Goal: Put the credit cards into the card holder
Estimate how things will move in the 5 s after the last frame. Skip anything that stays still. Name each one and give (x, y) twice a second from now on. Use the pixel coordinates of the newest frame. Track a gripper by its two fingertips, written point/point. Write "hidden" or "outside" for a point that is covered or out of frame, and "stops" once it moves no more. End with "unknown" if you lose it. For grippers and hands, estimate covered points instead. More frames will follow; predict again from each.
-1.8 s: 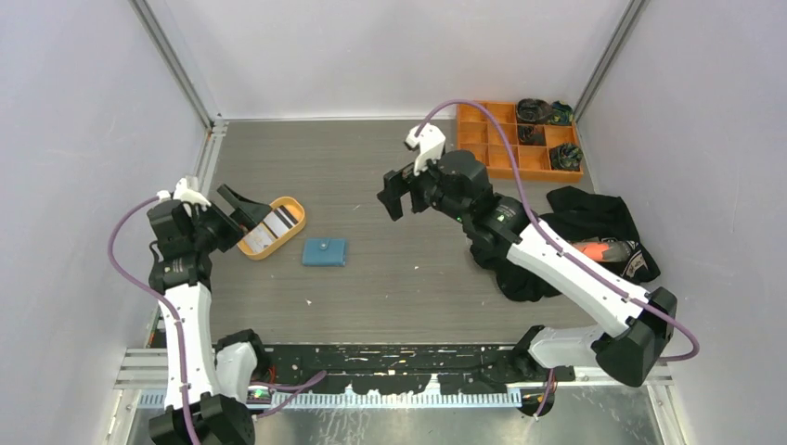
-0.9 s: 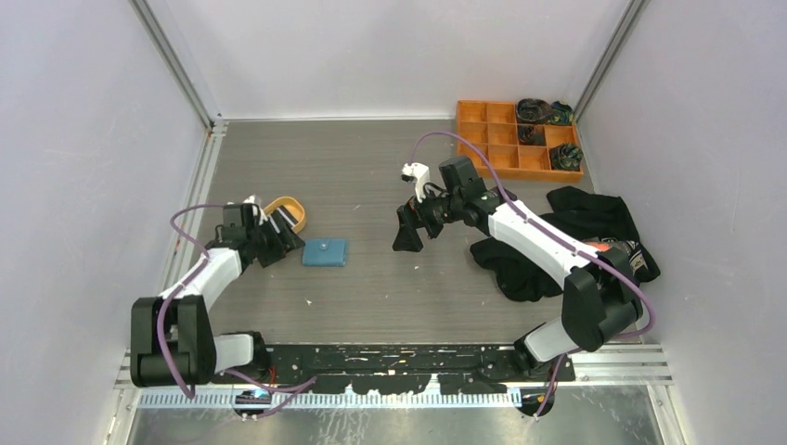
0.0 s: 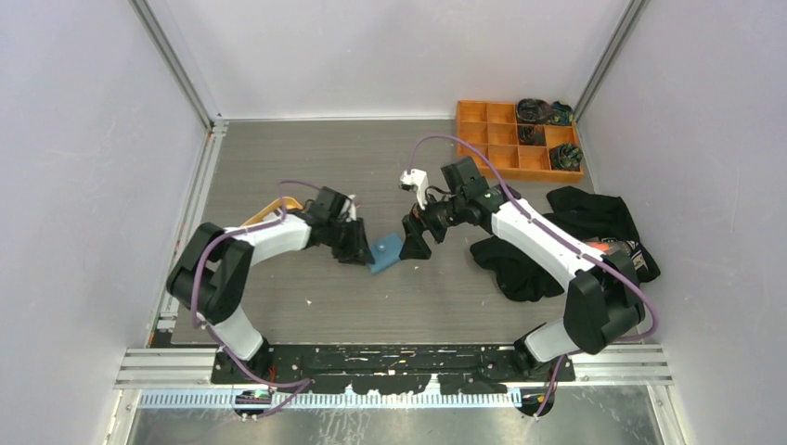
blue card holder: (385, 253) (412, 248) (411, 250) (404, 270) (403, 278) (403, 278) (403, 278) (403, 279) (403, 279) (403, 282) (403, 286)
robot's left gripper: (366, 263)/(373, 261) (390, 263)/(400, 262) (376, 262)/(389, 258) (387, 258)/(395, 255) (384, 248)/(393, 247) (357, 275)/(372, 274) (368, 273)/(378, 271) (378, 272)/(384, 270) stops
robot's right gripper: (400, 255)/(411, 231) (425, 267)/(430, 239) (413, 237)/(428, 226) (417, 271)/(424, 267) (430, 275)/(436, 249) (420, 289)/(410, 268) (411, 284)/(404, 269) (409, 284)/(402, 269) (406, 282)/(398, 266) (408, 281)/(402, 267) (404, 278)/(403, 276)

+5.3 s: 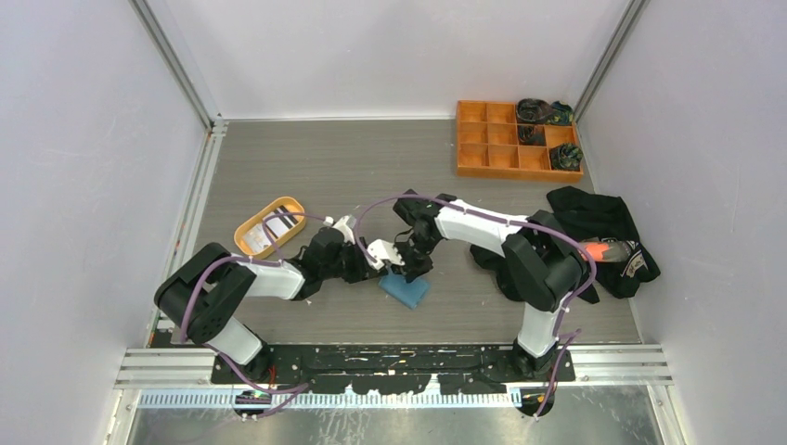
blue card holder: (405, 288) (412, 282) (418, 275) (418, 269) (416, 269) (413, 269) (411, 269) (412, 273) (411, 266) (409, 268) (406, 274)
robot's left gripper: (379, 273)/(386, 271) (384, 275)/(394, 271) (405, 280)/(407, 278) (405, 275)/(406, 274) (391, 273)/(402, 269) (383, 278)/(397, 272) (381, 281)/(395, 275) (396, 273)/(397, 272) (386, 263)/(387, 263) (382, 271)/(384, 271) (377, 272)/(383, 272)
robot's right gripper: (408, 280)/(407, 278) (415, 274)/(415, 272) (419, 270)/(419, 268) (420, 264)/(419, 262) (418, 255)/(418, 253) (416, 252)/(416, 250) (416, 252)/(416, 250) (418, 253)/(418, 251) (444, 256)/(445, 246) (435, 271)/(431, 250) (438, 274)/(437, 269)

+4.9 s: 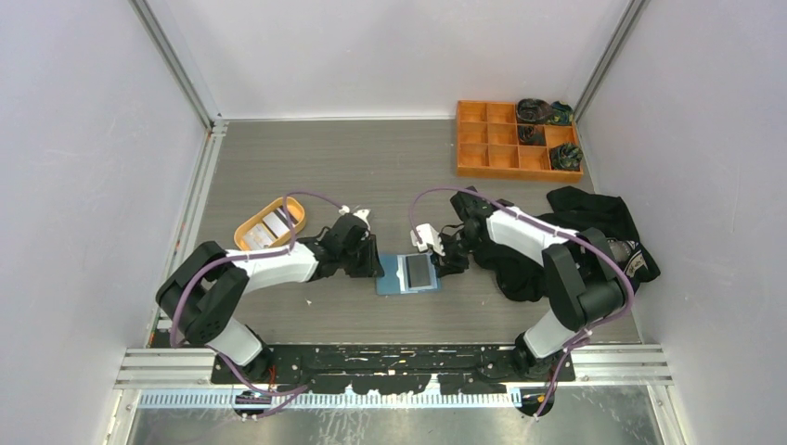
blue card holder: (406, 274) (410, 272) (413, 273) (413, 273) (414, 274) (414, 274) (413, 274) (405, 273) (396, 272) (390, 270) (390, 268)
robot's left gripper: (377, 273)/(383, 273) (371, 254)/(382, 254) (404, 271)/(417, 273) (396, 265)/(418, 265) (404, 263)/(428, 263) (407, 267)/(431, 269) (407, 267)/(432, 271) (408, 268)/(430, 272) (403, 272)/(411, 275) (400, 270)/(409, 273) (370, 264)/(396, 271)
robot's right gripper: (438, 275)/(436, 269) (435, 268)/(435, 267) (434, 246)/(434, 246) (436, 243)/(436, 242) (438, 240)/(438, 239) (438, 239)/(439, 239) (442, 238)/(443, 237) (442, 238)/(442, 237) (439, 240)/(440, 240) (441, 283)/(436, 261) (437, 290)/(429, 259)

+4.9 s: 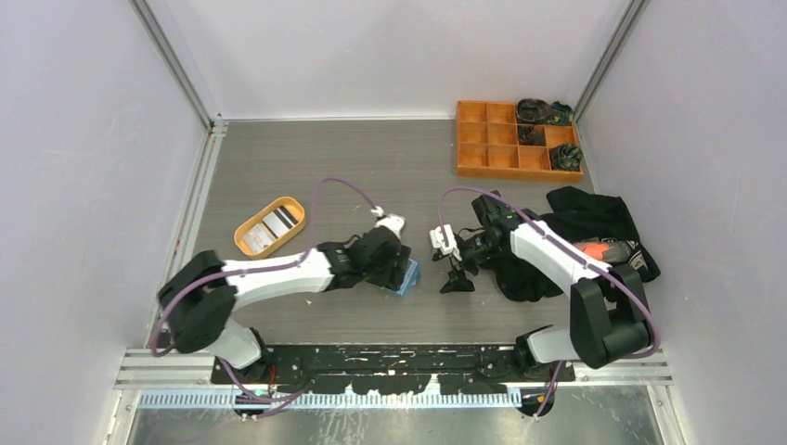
blue card holder: (390, 268) (389, 267) (390, 268) (391, 269) (393, 270) (395, 271) (395, 272) (395, 271) (396, 268) (399, 267) (411, 267)
robot's left gripper: (379, 270)/(402, 278) (347, 257)/(375, 259) (366, 268)/(369, 268) (367, 275)/(374, 274) (360, 262)/(378, 262) (389, 274)/(414, 280) (391, 271)/(414, 277) (391, 271)/(415, 277) (385, 264)/(404, 268) (370, 264)/(387, 268) (388, 273)/(405, 277)
robot's right gripper: (440, 291)/(432, 261) (425, 293)/(416, 265) (415, 283)/(414, 281) (414, 271)/(414, 270) (421, 273)/(421, 272) (423, 270)/(422, 270) (422, 271)/(422, 270) (422, 271)/(422, 270) (424, 267)/(423, 266) (426, 265)/(426, 265) (438, 263)/(438, 262)

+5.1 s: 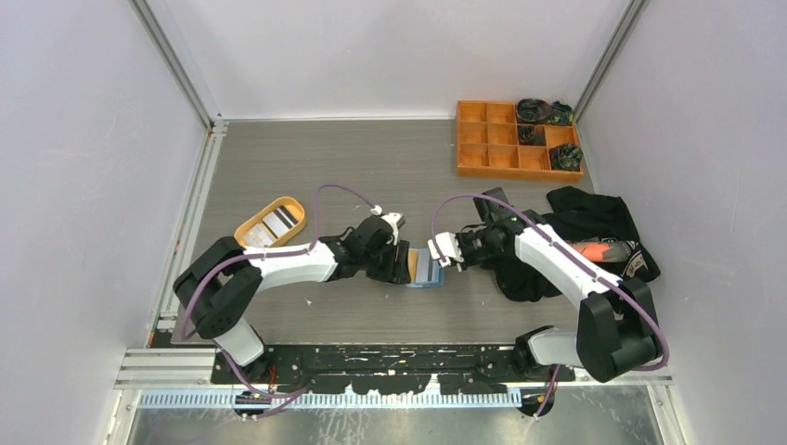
robot's left gripper: (393, 276)/(410, 280) (405, 266)/(421, 269) (415, 262)/(430, 265) (417, 262)/(424, 264) (421, 267)/(424, 268) (419, 266)/(422, 267) (419, 266)/(423, 267) (412, 266)/(429, 268) (408, 266)/(428, 269) stops
robot's right gripper: (444, 262)/(444, 260) (448, 257)/(447, 248) (445, 247)/(445, 241) (444, 236)/(448, 236) (442, 247)/(447, 248) (440, 247)/(445, 248) (437, 250)/(442, 252) (427, 244)/(431, 247) (418, 250)/(422, 253) (430, 245)/(435, 247) (426, 251)/(431, 253)

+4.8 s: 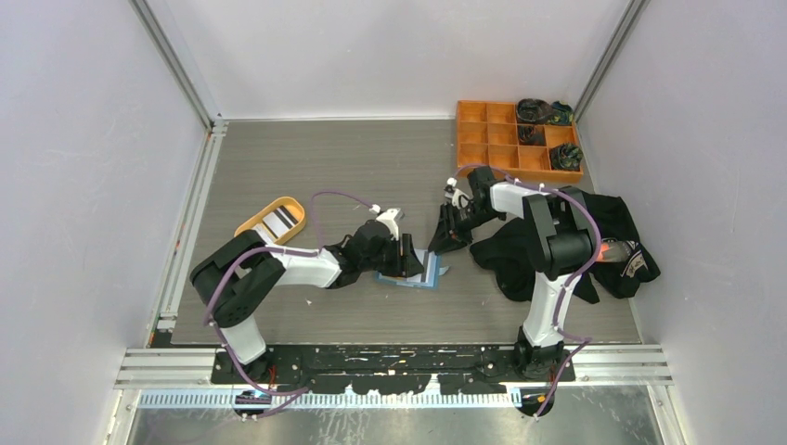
robot's left gripper: (409, 267)/(423, 268) (410, 266)/(425, 268) (409, 265)/(429, 267) (409, 263)/(419, 264) (399, 262)/(412, 264) (392, 257)/(402, 258) (390, 255)/(391, 255) (402, 266)/(405, 264) (355, 256)/(377, 252) (286, 237)/(316, 225) (263, 234)/(280, 213)
robot's right gripper: (429, 250)/(434, 253) (423, 252)/(427, 254) (414, 252)/(418, 255) (409, 251)/(414, 255) (410, 248)/(416, 253) (414, 238)/(419, 243) (421, 238)/(425, 236) (429, 264)/(430, 246) (431, 270)/(434, 246) (417, 235)/(433, 208) (410, 258)/(425, 235)

